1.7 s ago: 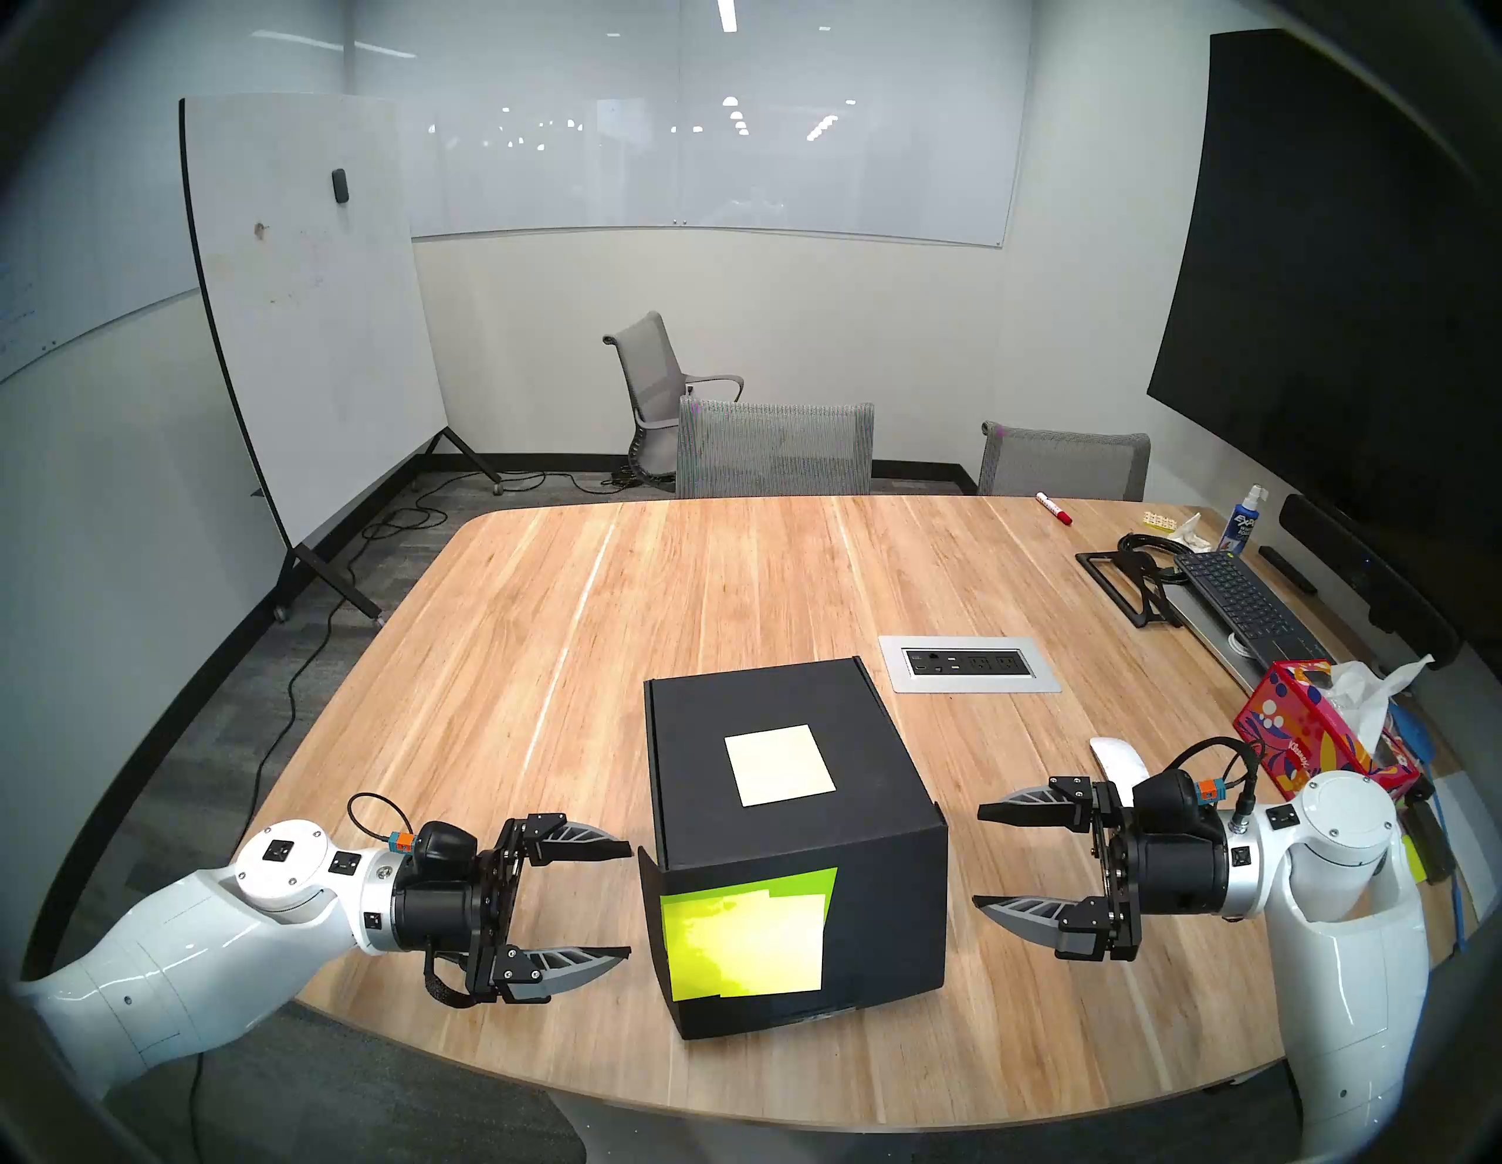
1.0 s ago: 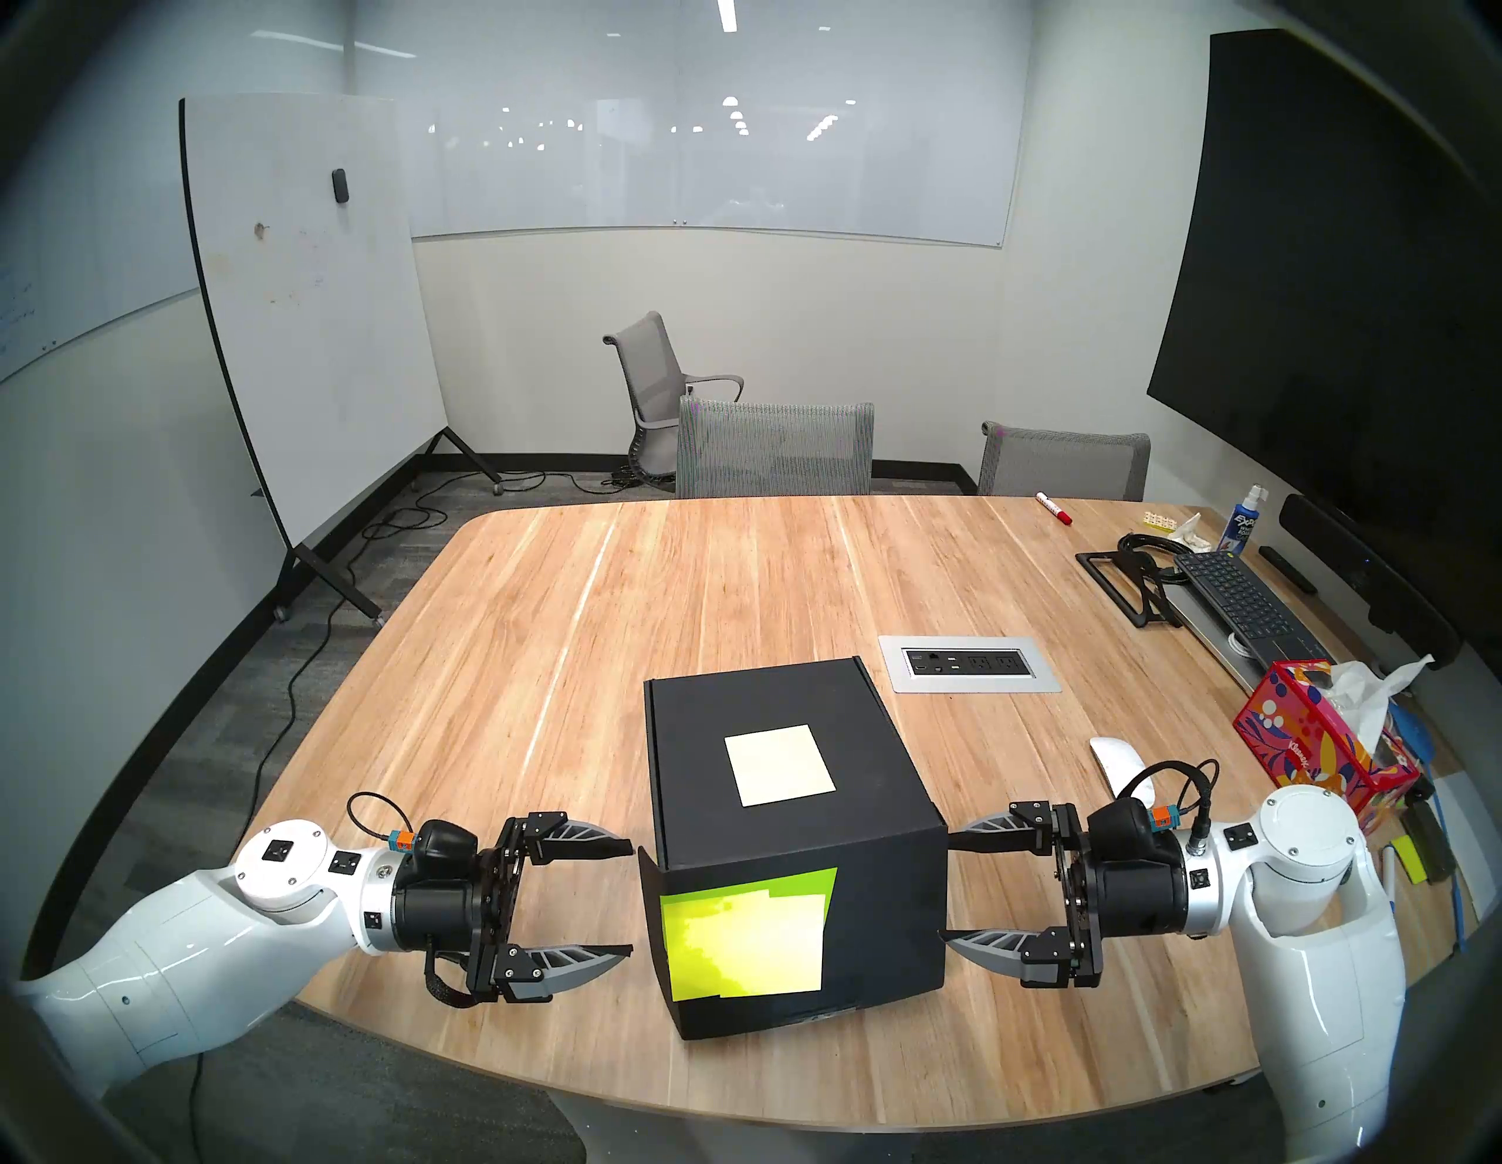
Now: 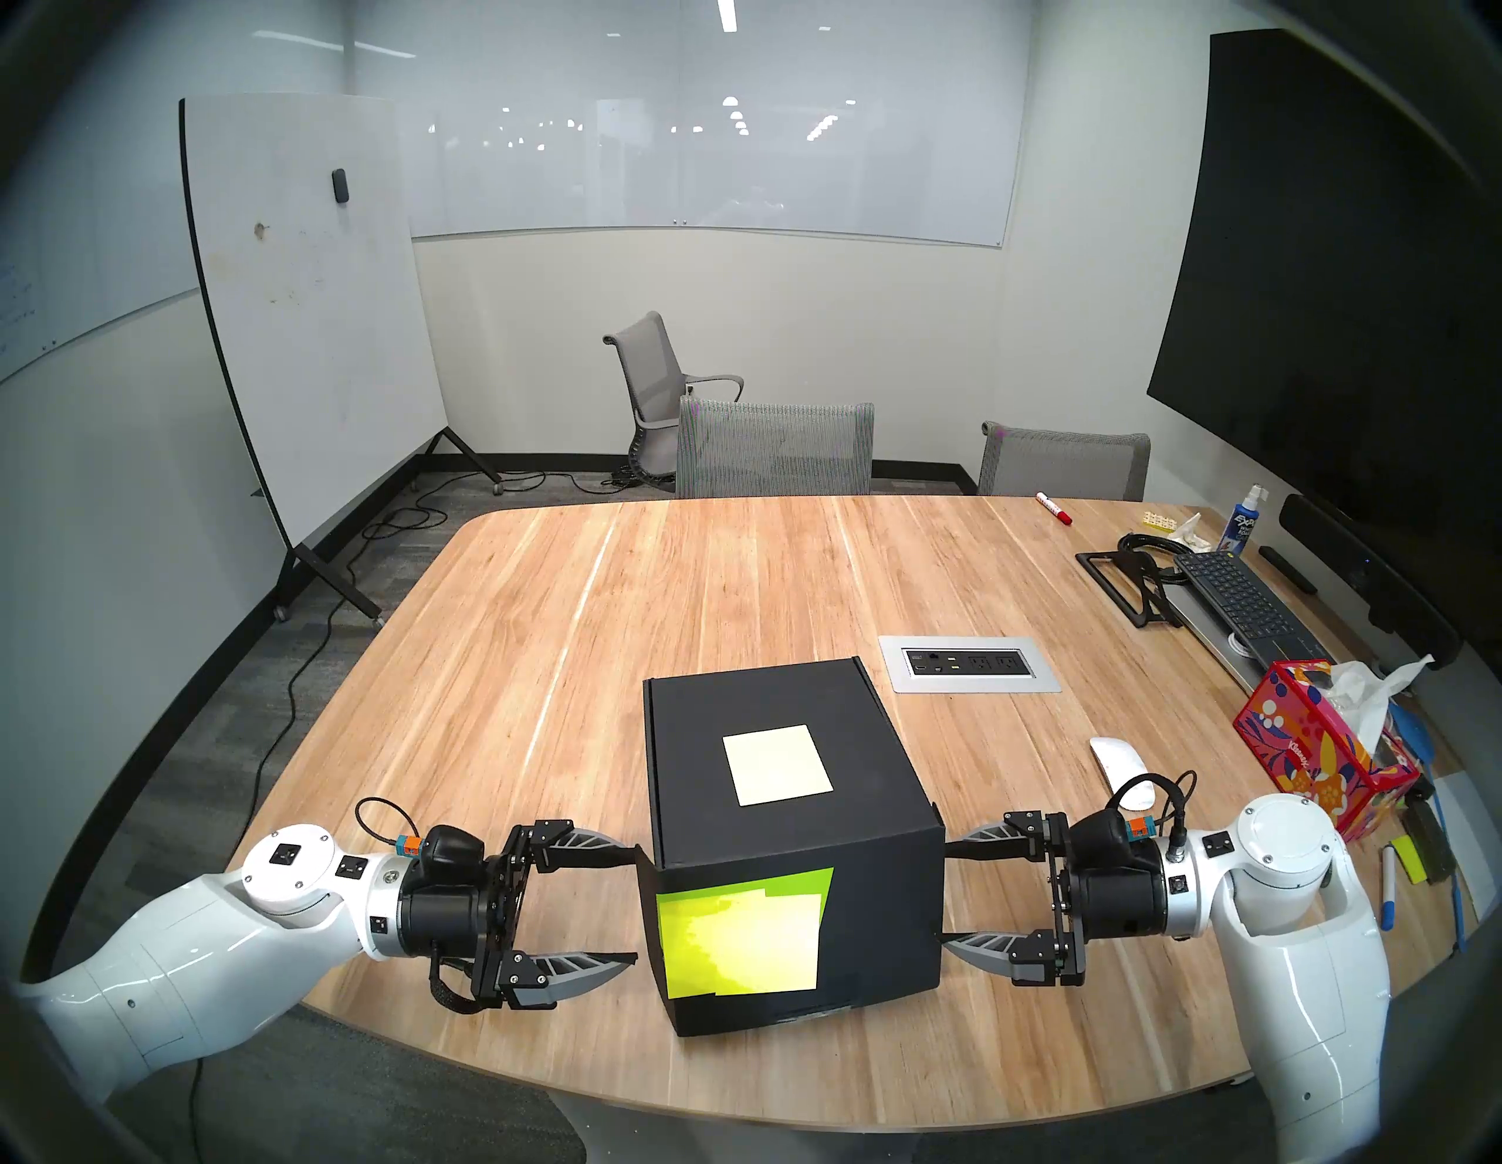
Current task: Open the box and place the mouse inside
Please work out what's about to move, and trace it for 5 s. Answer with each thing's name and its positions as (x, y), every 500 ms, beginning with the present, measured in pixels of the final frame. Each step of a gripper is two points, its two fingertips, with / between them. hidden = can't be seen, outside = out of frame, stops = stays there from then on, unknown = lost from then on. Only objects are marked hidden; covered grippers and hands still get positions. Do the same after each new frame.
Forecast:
robot's left gripper: (642, 860)/(638, 949) (651, 884)/(645, 975) (650, 887)/(644, 979) (647, 885)/(642, 975) (648, 881)/(643, 971) (647, 875)/(642, 963) (645, 871)/(638, 963) (645, 864)/(638, 961) (645, 861)/(639, 958) (641, 833)/(639, 926) (639, 808)/(638, 898)
robot's right gripper: (941, 853)/(937, 933) (940, 853)/(936, 934) (934, 853)/(930, 935) (924, 855)/(918, 935) (924, 855)/(918, 934) (911, 851)/(906, 931) (918, 838)/(910, 917) (926, 836)/(916, 919) (934, 839)/(926, 927) (933, 831)/(924, 920) (929, 805)/(919, 890)

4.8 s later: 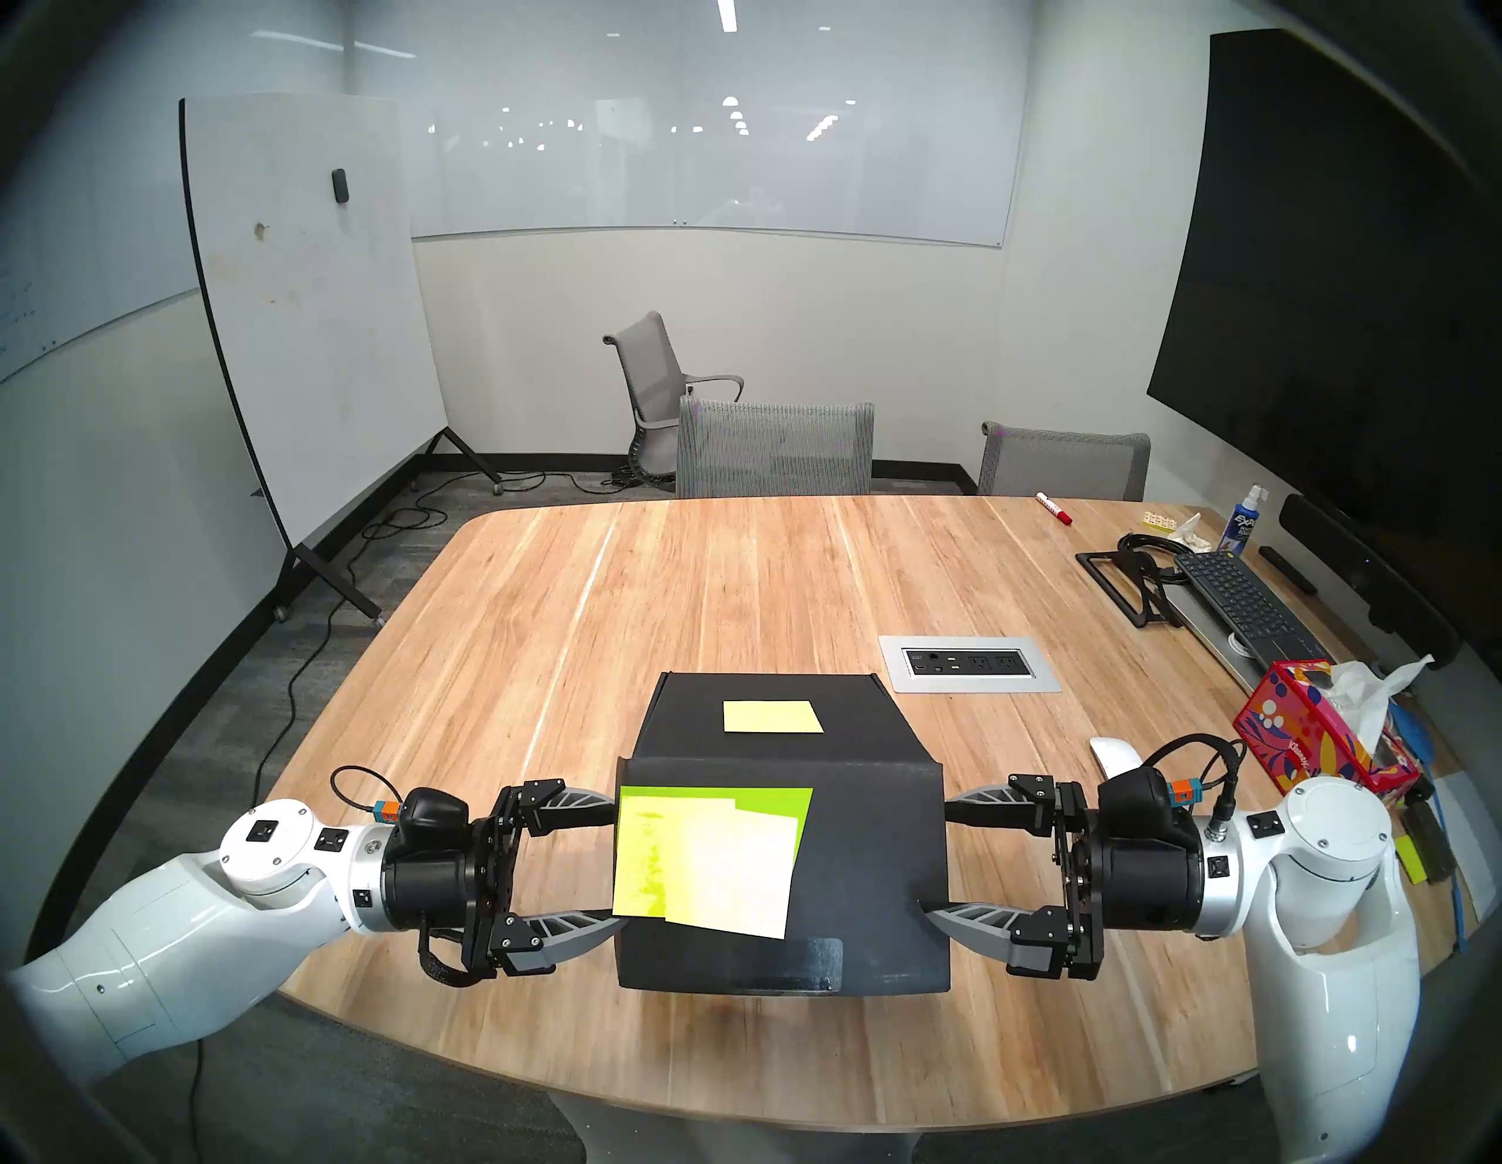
black cardboard box: (779, 835) (776, 828) (773, 820) (770, 814) (768, 807) (763, 803) (754, 804) (753, 799) (757, 790) (754, 775) (747, 756)
robot's left gripper: (639, 812)/(638, 901) (639, 801)/(638, 890) (631, 768)/(635, 851) (630, 764)/(634, 846) (627, 740)/(632, 815) (617, 727)/(624, 793) (613, 717)/(619, 765) (622, 724)/(624, 738) (627, 712)/(628, 715) (621, 674)/(622, 677) (610, 635)/(611, 637)

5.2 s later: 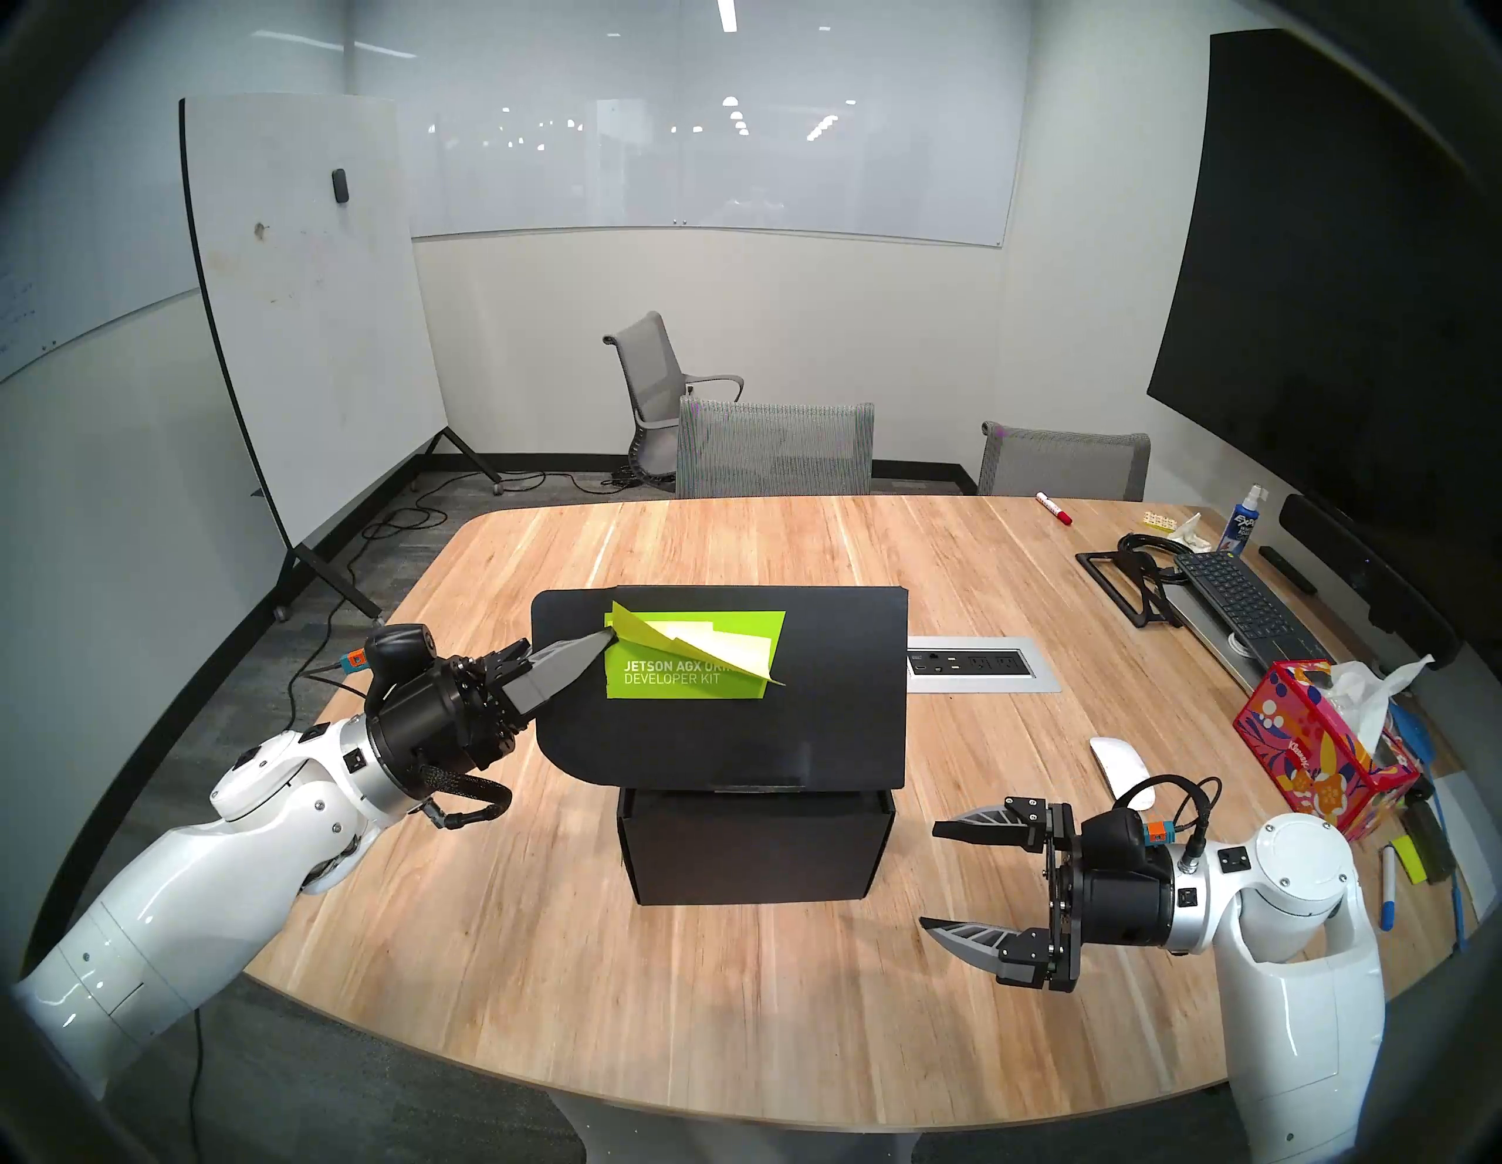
black cardboard box: (744, 749) (738, 731) (732, 713) (726, 701) (719, 693) (708, 683) (695, 671) (692, 678) stops
robot's left gripper: (608, 622)/(609, 624) (600, 606)/(602, 608) (605, 596)/(606, 597) (598, 566)/(600, 567) (599, 538)/(600, 540) (591, 509)/(593, 511) (594, 507)/(596, 508) (602, 519)/(604, 520) (603, 527)/(605, 529) stops
robot's right gripper: (934, 833)/(922, 917) (948, 792)/(932, 879) (954, 744)/(934, 830) (948, 745)/(927, 830) (944, 761)/(923, 843) (944, 763)/(922, 846) (937, 742)/(910, 818) (900, 725)/(871, 794) (864, 701)/(832, 767) (833, 684)/(798, 746) (807, 671)/(769, 729)

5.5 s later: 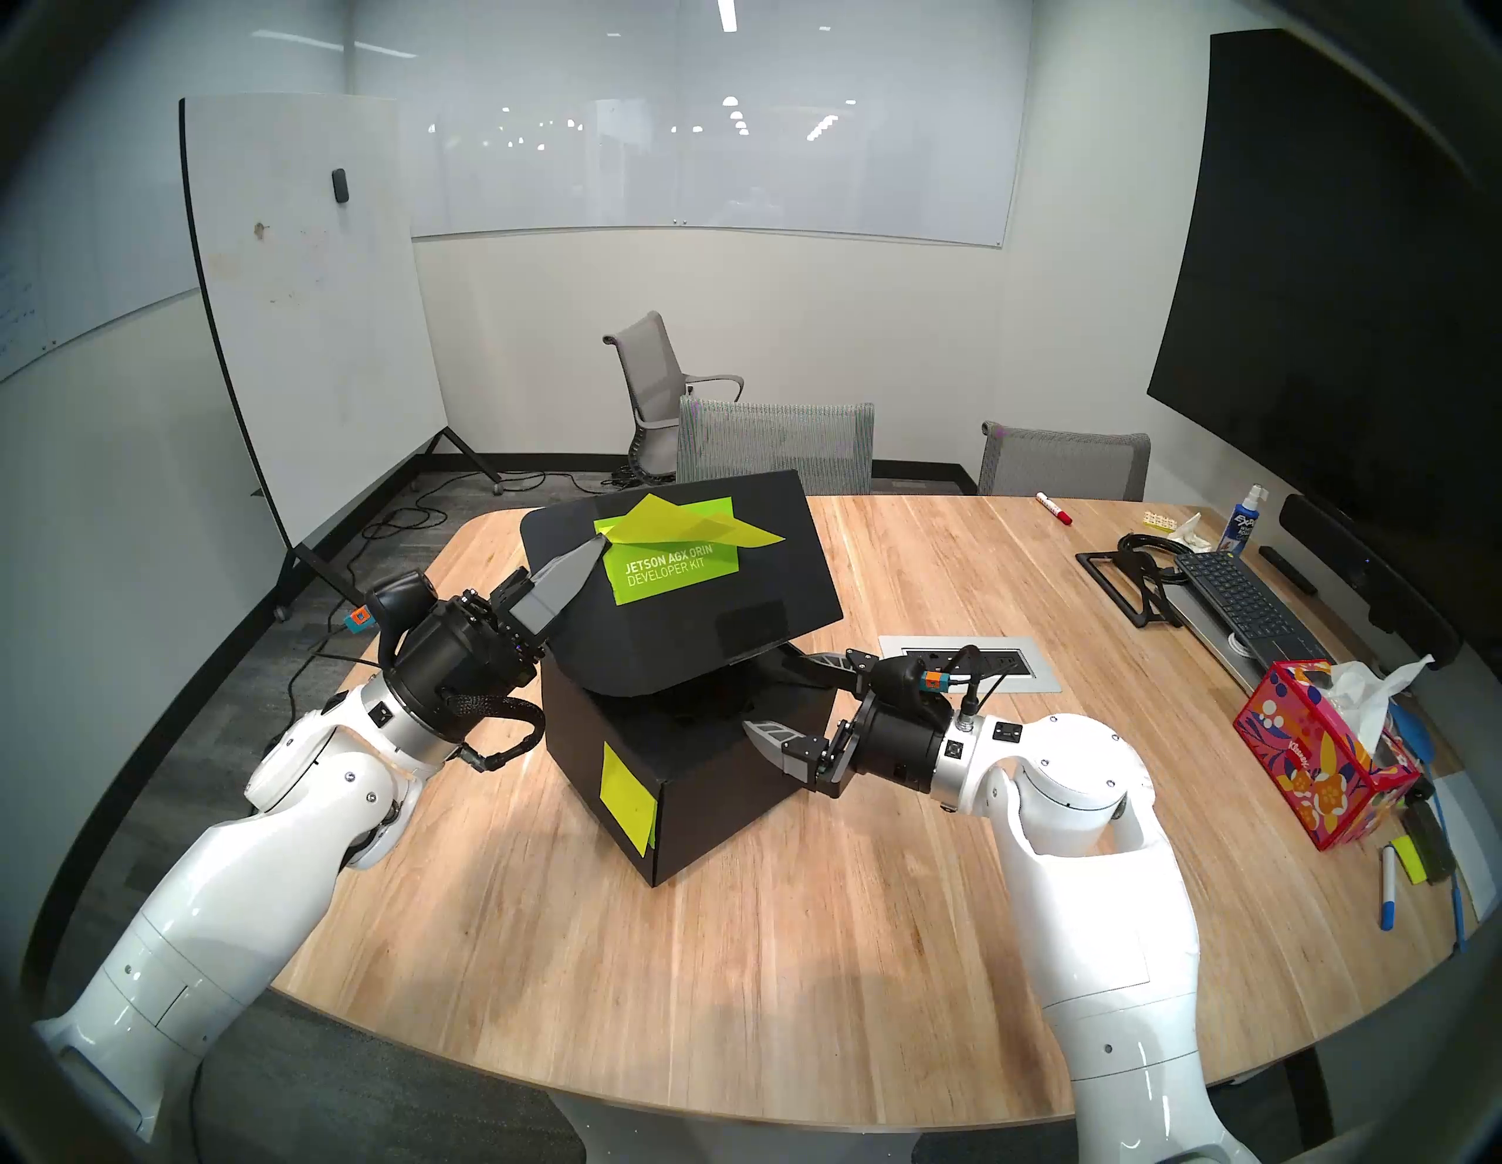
black cardboard box: (688, 685) (688, 675) (685, 666) (673, 662) (671, 661) (670, 660) (669, 659) (671, 659) (673, 657) (681, 683) (690, 701)
robot's left gripper: (600, 533)/(602, 534) (588, 532)/(590, 533) (551, 516)/(552, 516) (523, 480)/(526, 479) (500, 468)/(503, 465) (487, 463)/(492, 459) (474, 471)/(480, 467) (451, 513)/(488, 484) (451, 482)/(491, 458) (433, 477)/(475, 452) (417, 417)/(468, 401)
robot's right gripper: (779, 666)/(738, 717) (761, 668)/(722, 722) (762, 681)/(726, 739) stops

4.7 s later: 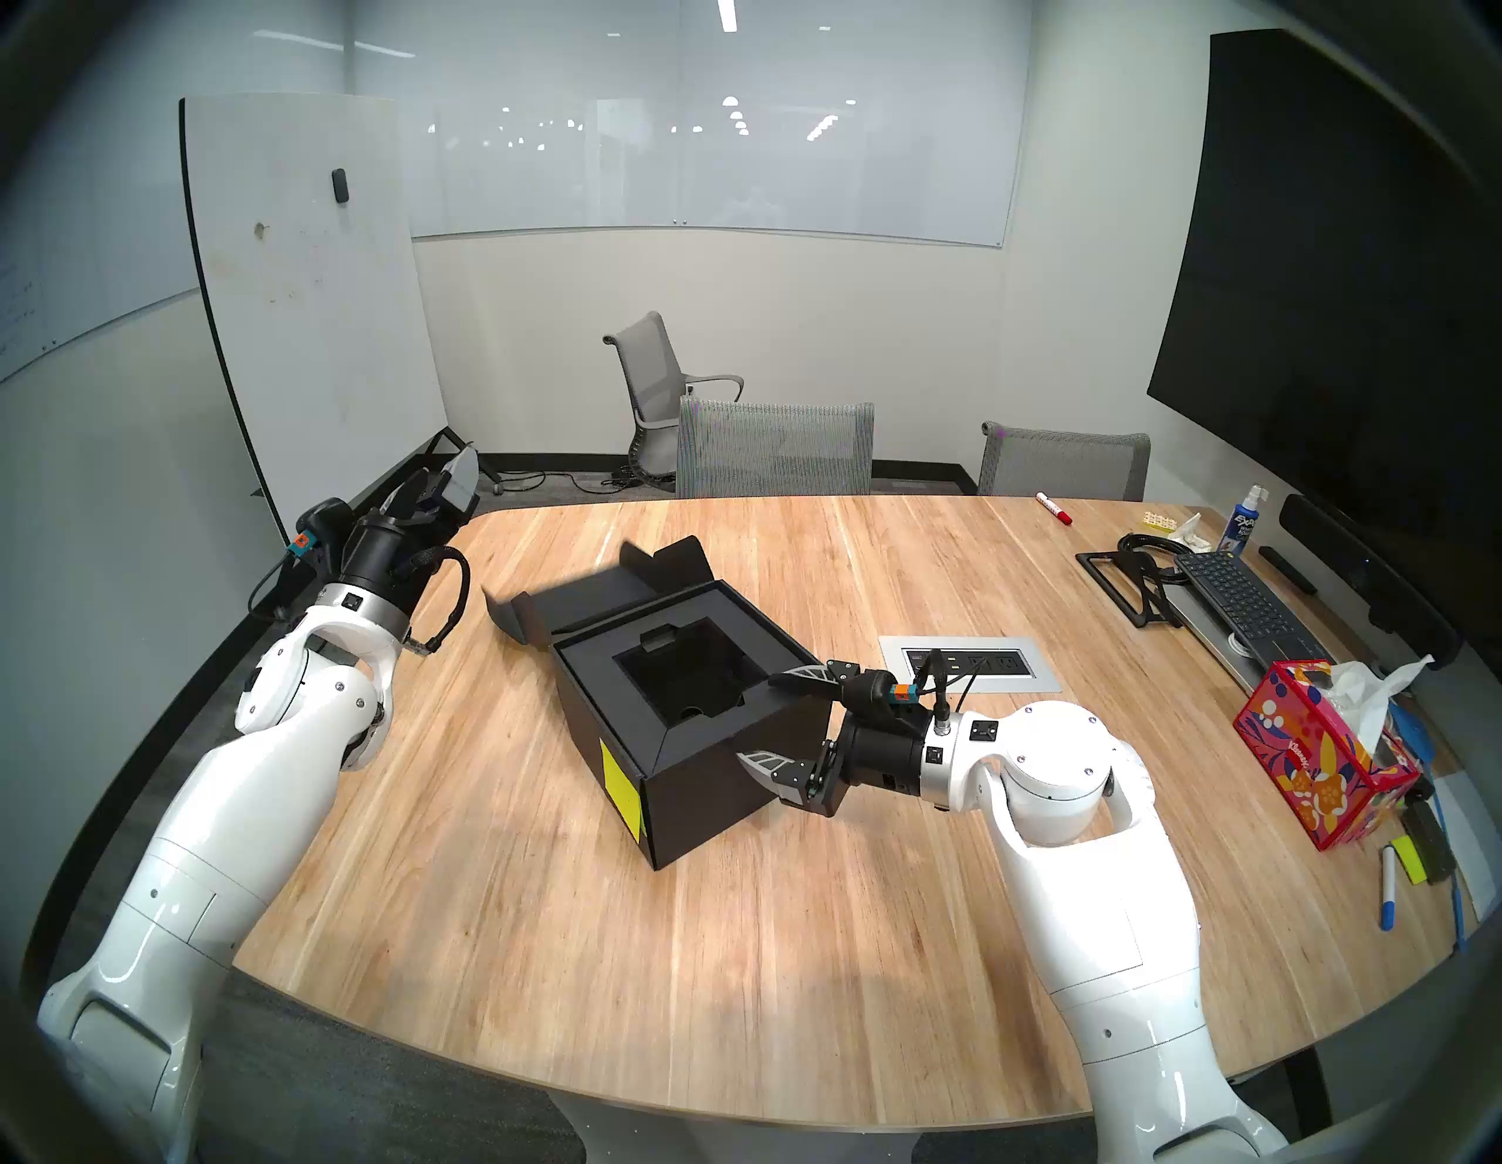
robot's left gripper: (422, 461)/(466, 438) (428, 414)/(483, 406) (499, 461)/(562, 469) (515, 463)/(580, 474) (535, 458)/(606, 487) (541, 488)/(611, 521) (550, 492)/(622, 523) (548, 487)/(621, 519) (564, 485)/(639, 520) (575, 489)/(650, 527) (579, 501)/(653, 540)
robot's right gripper: (769, 688)/(735, 750) (774, 681)/(737, 739) (808, 659)/(768, 711) (838, 631)/(794, 682) (903, 603)/(852, 649) (986, 596)/(931, 629) (1065, 602)/(1008, 628) (1106, 624)/(1044, 642) (1154, 647)/(1091, 660) (1172, 662)/(1111, 671) (1180, 661)/(1120, 667)

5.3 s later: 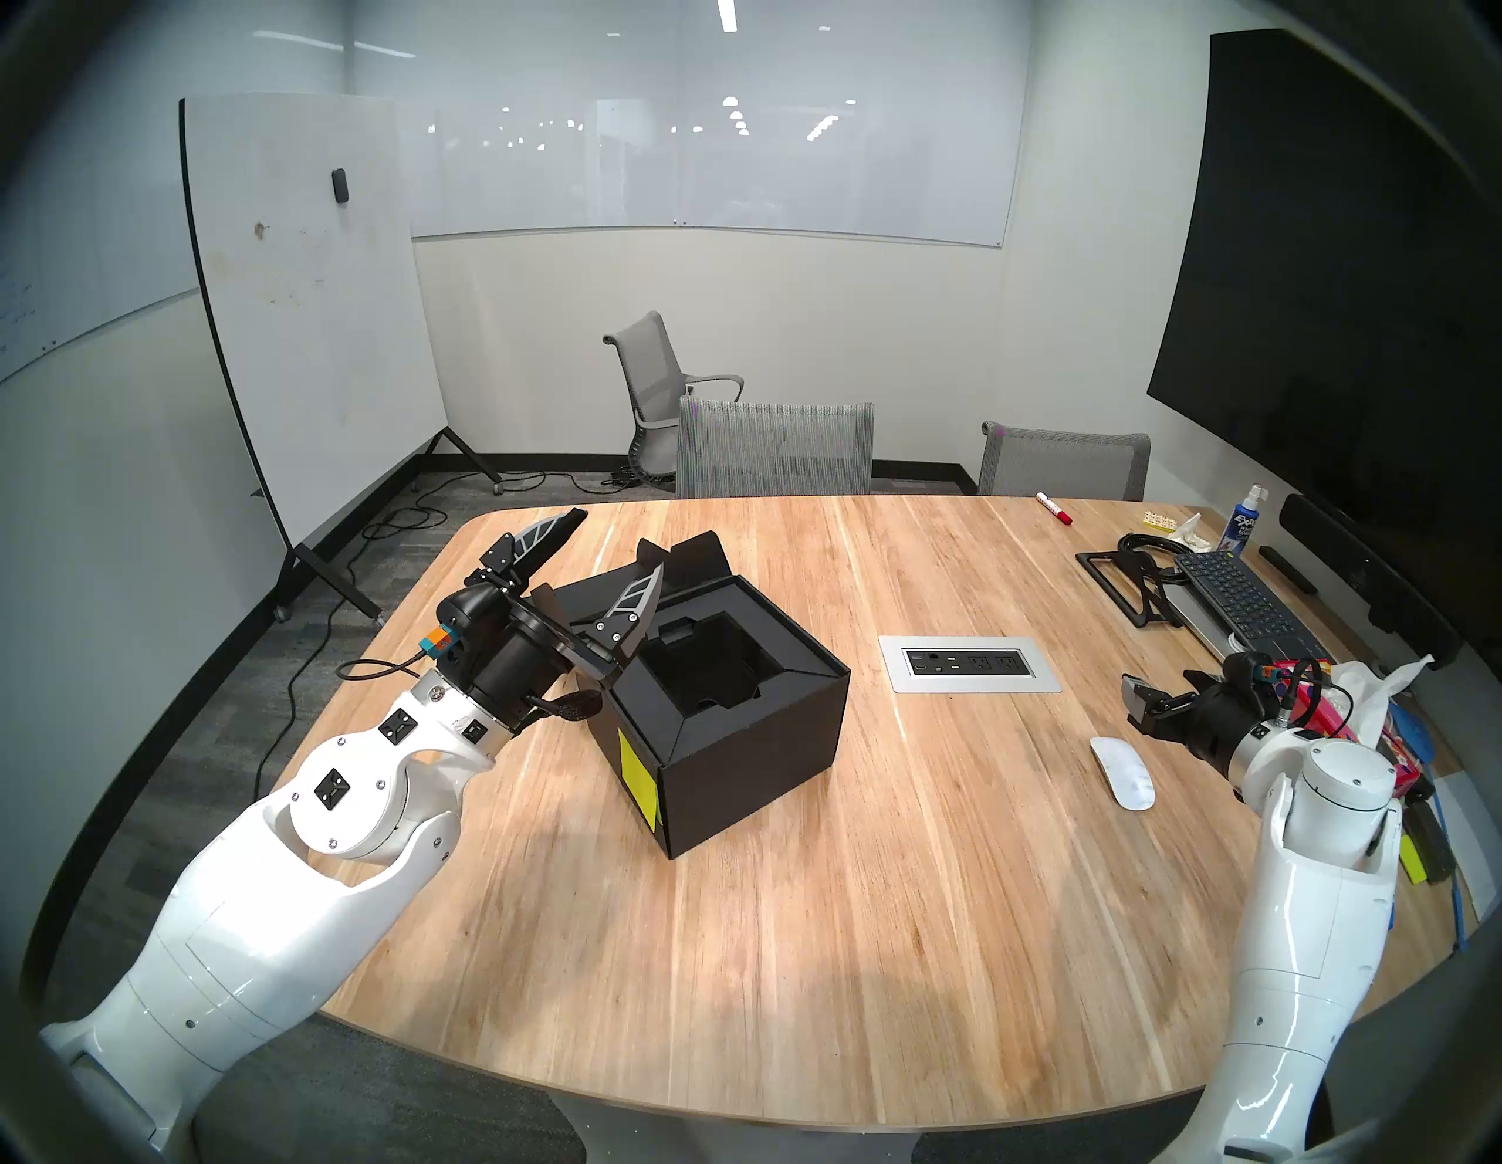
robot's left gripper: (588, 509)/(662, 551) (630, 514)/(704, 565) (625, 512)/(701, 561) (587, 516)/(662, 558) (558, 521)/(631, 554) (550, 534)/(621, 568) stops
robot's right gripper: (1181, 676)/(1122, 679) (1183, 706)/(1124, 708) (1187, 726)/(1129, 727) (1176, 736)/(1119, 739) (1171, 737)/(1113, 740) (1165, 742)/(1107, 744) (1168, 752)/(1110, 753) (1143, 770)/(1085, 769) (1147, 779)/(1089, 778) (1143, 779)/(1086, 778) (1110, 771)/(1084, 772)

